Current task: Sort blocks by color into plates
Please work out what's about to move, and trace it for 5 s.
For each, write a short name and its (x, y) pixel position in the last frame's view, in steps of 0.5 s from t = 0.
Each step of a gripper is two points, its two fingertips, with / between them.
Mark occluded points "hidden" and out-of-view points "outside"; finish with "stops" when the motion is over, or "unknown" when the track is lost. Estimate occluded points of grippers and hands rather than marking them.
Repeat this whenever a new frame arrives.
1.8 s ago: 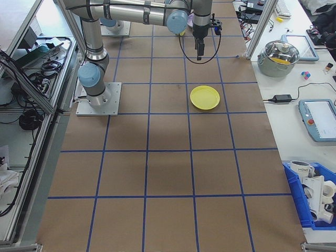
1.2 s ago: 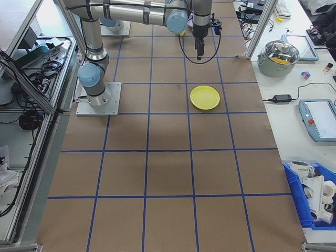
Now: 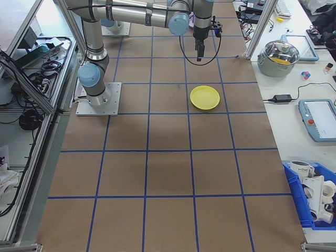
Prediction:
left gripper: outside outside outside (178, 63)/(178, 59) (179, 60)/(179, 55) (181, 55)/(181, 51) (185, 48)/(185, 44) (189, 40)/(190, 37) outside outside outside
right gripper: (199, 61)/(200, 57) (198, 62)/(200, 57) (198, 63)/(200, 58) (197, 64)/(200, 59) (199, 64)/(200, 59) (199, 63)/(201, 58) (197, 57)/(199, 52) (196, 51)/(198, 46) (186, 53)/(188, 49) (182, 56)/(184, 53) (181, 59)/(183, 55)

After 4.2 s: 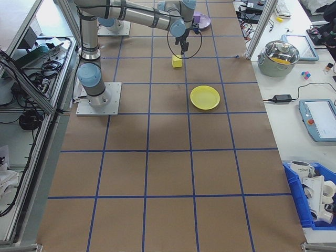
yellow block: (177, 61) (177, 61) (177, 61) (178, 61) (180, 59) (183, 57) (191, 60) (202, 68) (204, 78) (207, 89) (208, 95)
right gripper: (182, 55)/(184, 51) (181, 57)/(183, 54) (181, 60)/(182, 56) (181, 61)/(182, 58) (183, 60)/(185, 56) (185, 58)/(187, 54) (193, 62)/(195, 58) (204, 69)/(206, 65) (207, 79)/(209, 74) (210, 88)/(212, 84) (207, 87)/(209, 83)

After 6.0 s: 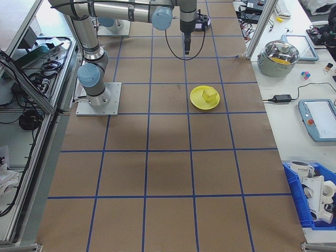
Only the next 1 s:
right gripper: (187, 55)/(187, 50) (183, 50)/(183, 46) (179, 46)/(179, 42)

